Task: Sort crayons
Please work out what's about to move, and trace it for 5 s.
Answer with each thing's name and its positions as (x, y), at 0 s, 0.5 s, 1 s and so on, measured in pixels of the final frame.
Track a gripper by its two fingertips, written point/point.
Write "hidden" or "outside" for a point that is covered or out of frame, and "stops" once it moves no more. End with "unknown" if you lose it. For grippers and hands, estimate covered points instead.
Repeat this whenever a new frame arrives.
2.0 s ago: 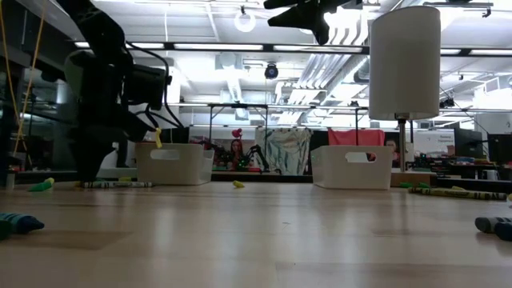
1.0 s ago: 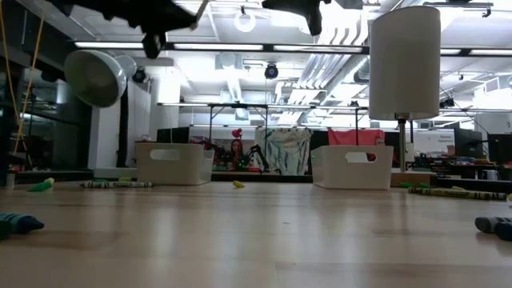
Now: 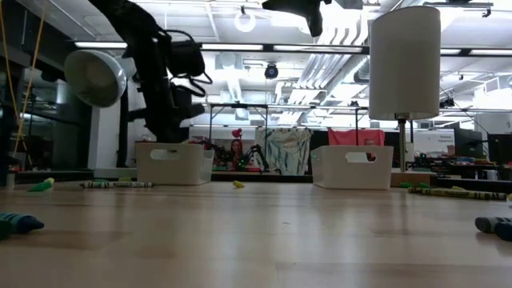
gray crayon: (429, 191) (429, 191) (429, 191) (429, 191) (429, 191) (429, 191) (427, 191) (417, 177) (357, 98) (270, 2) hidden
robot's left gripper: (173, 149)/(173, 149) (167, 153)/(177, 153) (219, 35)/(223, 19) (214, 11)/outside (212, 6)/outside (212, 6)/outside (212, 7)/outside (211, 2)/outside outside (235, 8)/outside outside
robot's right gripper: outside/(264, 5) outside/(264, 5) outside/(263, 5) outside/(275, 15) (418, 135)/(428, 136) (408, 169)/(418, 170) (410, 192)/(417, 190) (418, 193)/(418, 193) (338, 96)/(338, 96) outside outside

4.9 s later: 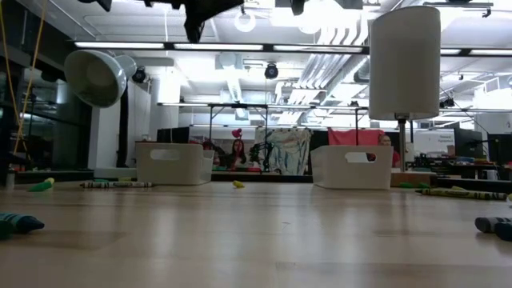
robot's left gripper: outside outside outside (196, 49)/(196, 49) (178, 127)/(178, 127) (178, 161)/(179, 160) (181, 148)/(194, 144) outside outside stops
robot's right gripper: outside outside outside outside outside outside outside/(288, 2) outside outside outside outside/(291, 12)

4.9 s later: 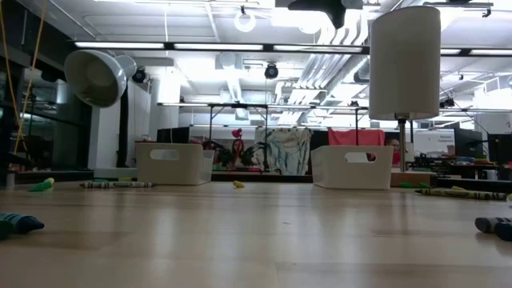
yellow-green crayon: (462, 194) (462, 194) (462, 194) (459, 194) (436, 182) (374, 125) (283, 85) (174, 58) (86, 37) hidden hidden
robot's right gripper: outside/(289, 8) outside/(293, 16) (420, 148)/(434, 151) (441, 180)/(457, 181) (443, 200)/(456, 199) (410, 167)/(410, 167) (280, 14)/(280, 14) (239, 41)/(239, 41) (36, 17)/(36, 17) outside outside

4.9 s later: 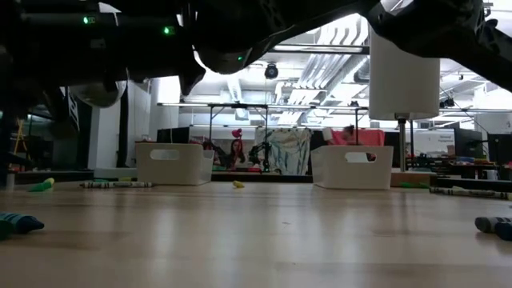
teal crayon: (6, 222) (6, 222) (6, 222) (6, 222) (6, 222) (6, 222) (6, 222) (9, 221) (14, 219) (39, 214) (78, 207)
robot's left gripper: outside outside outside outside outside (200, 16)/outside outside outside outside (35, 183)/outside (49, 191)/(6, 196)
robot's right gripper: outside (103, 52)/(110, 69) (281, 61)/(280, 71) outside/(316, 11) outside outside/(305, 8) outside/(306, 9) (314, 20)/(316, 29) (317, 24)/(318, 33) stops

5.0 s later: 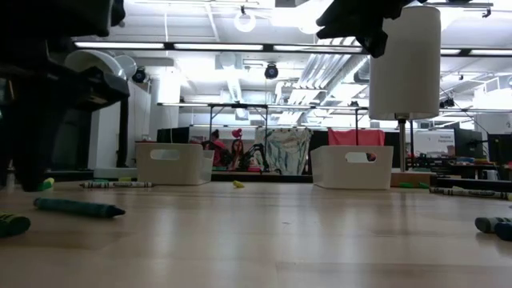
teal crayon: (78, 207) (114, 203) (148, 199) (175, 196) (197, 194) (213, 192) (225, 191) (235, 190) (244, 189) (254, 188) (261, 187)
green crayon: (6, 225) (6, 225) (7, 225) (9, 222) (17, 216) (37, 211) (55, 207) (95, 149) (140, 77) (176, 20) hidden
olive-yellow crayon: hidden hidden hidden (15, 217) (27, 213) (51, 208) (82, 204) (88, 203) (87, 203) (91, 203) (112, 200)
robot's left gripper: (49, 191)/(6, 196) (50, 189)/(4, 194) (41, 193)/outside (50, 222)/(3, 231) (57, 202)/(15, 207) (88, 198)/(59, 202) (130, 188)/(111, 192) (116, 216)/(104, 219) (152, 149)/(152, 149) outside outside
robot's right gripper: (318, 26)/(319, 35) (319, 28)/(320, 37) (321, 32)/(322, 40) (320, 31)/(322, 40) (321, 32)/(322, 41) (321, 33)/(322, 42) (321, 34)/(323, 43) (321, 36)/(323, 44) (321, 36)/(322, 44) (319, 37)/(322, 45) (318, 40)/(321, 47)

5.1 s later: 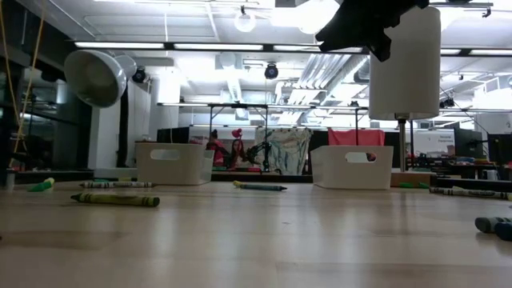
teal crayon: (262, 187) (269, 186) (272, 186) stops
olive-yellow crayon: (116, 199) (136, 197) (151, 195) (164, 193) (172, 191) (174, 191) (174, 190) (174, 190) (177, 178) (192, 116) (207, 53)
robot's left gripper: outside outside outside outside outside (130, 10)/outside (200, 138)/(194, 132) (195, 168)/(187, 171) (190, 197)/(181, 200) (169, 192)/(169, 193) (211, 36)/(211, 36)
robot's right gripper: (318, 42)/(320, 49) (315, 48)/(318, 55) (315, 49)/(318, 56) (315, 48)/(318, 55) (315, 48)/(318, 55) (315, 48)/(318, 55) (315, 47)/(318, 55) (315, 48)/(318, 55) (318, 53)/(321, 60) (319, 53)/(322, 60) (306, 29)/(308, 37)

